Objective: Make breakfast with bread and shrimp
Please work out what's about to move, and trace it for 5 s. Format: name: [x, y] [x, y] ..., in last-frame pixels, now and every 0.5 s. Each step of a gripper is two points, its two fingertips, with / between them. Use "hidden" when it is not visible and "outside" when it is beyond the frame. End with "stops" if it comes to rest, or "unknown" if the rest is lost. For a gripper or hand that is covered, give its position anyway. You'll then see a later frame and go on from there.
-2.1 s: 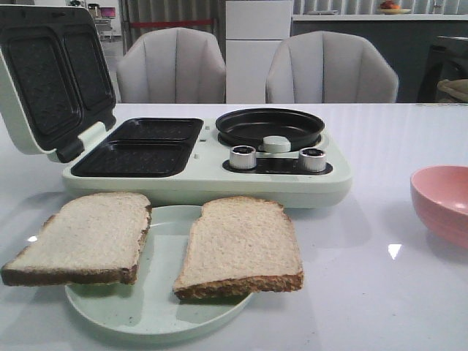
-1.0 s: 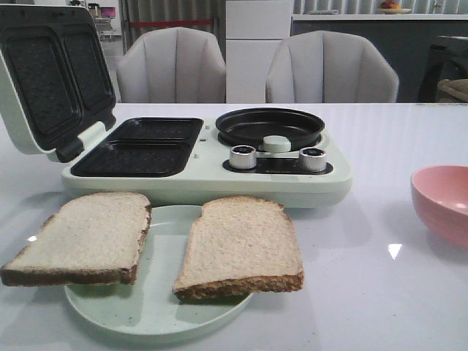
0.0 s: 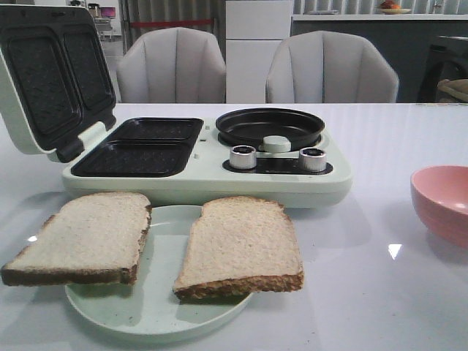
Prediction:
pale bread slice: [84, 238] [84, 238] [84, 238] [84, 238] [84, 238] [88, 235] [89, 216] [97, 149] [118, 63] [153, 74] [165, 97]
robot's left gripper: outside outside outside outside [43, 215]/[42, 288] [61, 229]/[60, 267] [56, 224]/[55, 248] [11, 66]/[18, 91] [38, 1]/[47, 26] [113, 34]/[118, 51] [141, 66]/[144, 79]

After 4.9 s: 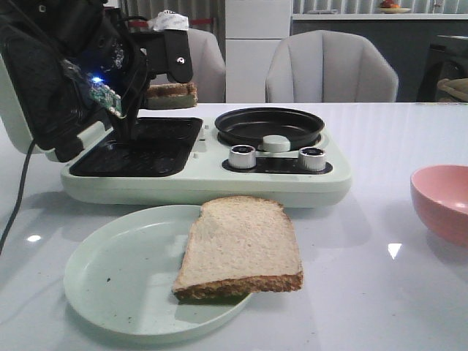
pale bread slice: [165, 96] [166, 106] [170, 116] [166, 121] stops
tan bread slice: [241, 248] [241, 248] [241, 248] [241, 248] [241, 248] [241, 248] [241, 248] [241, 248] [241, 248] [241, 248] [233, 219]
robot's left gripper: [139, 65]/[143, 78] [145, 73]/[149, 90] [146, 66]/[153, 97] [120, 45]/[128, 80] [77, 5]/[106, 46] outside outside stops
robot's right gripper: outside outside outside outside outside outside outside outside [315, 158]/[361, 200] [272, 243]/[320, 277] [259, 247]/[291, 270]

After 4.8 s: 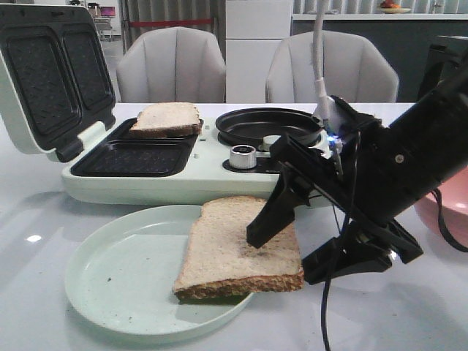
tan bread slice: [241, 248] [223, 179] [205, 110] [182, 64] [135, 102] [131, 138] [134, 152] stops
robot's right gripper: [256, 241]/[300, 273] [264, 245]/[283, 258] [253, 96]/[270, 115] [199, 44]/[212, 64] [145, 90]/[157, 105] [141, 108]/[169, 136] [146, 100]/[178, 125] [272, 41]/[316, 44] [443, 6]/outside outside outside

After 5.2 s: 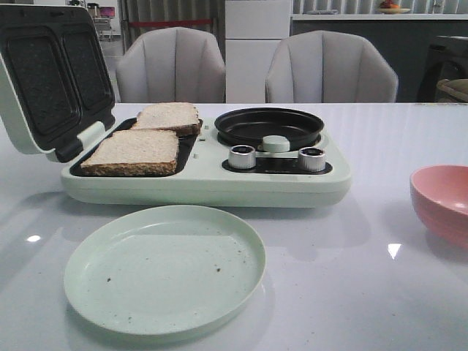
mint green sandwich maker lid: [53, 80] [53, 80] [53, 80] [55, 79] [95, 94] [136, 121] [139, 130] stops
robot's left gripper: outside outside outside outside [15, 21]/[22, 16] outside outside outside stops

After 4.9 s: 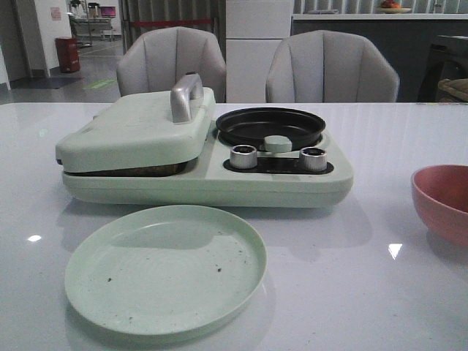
pink bowl: [464, 205] [464, 205] [454, 200] [409, 97] [351, 20] [303, 13] [292, 20] [396, 58] [463, 118] [460, 192] [460, 208]
orange shrimp: hidden hidden hidden hidden [336, 52] [277, 87] [246, 136] stops
orange shrimp: hidden hidden hidden hidden [366, 43] [309, 76] [274, 133] [271, 137] stops

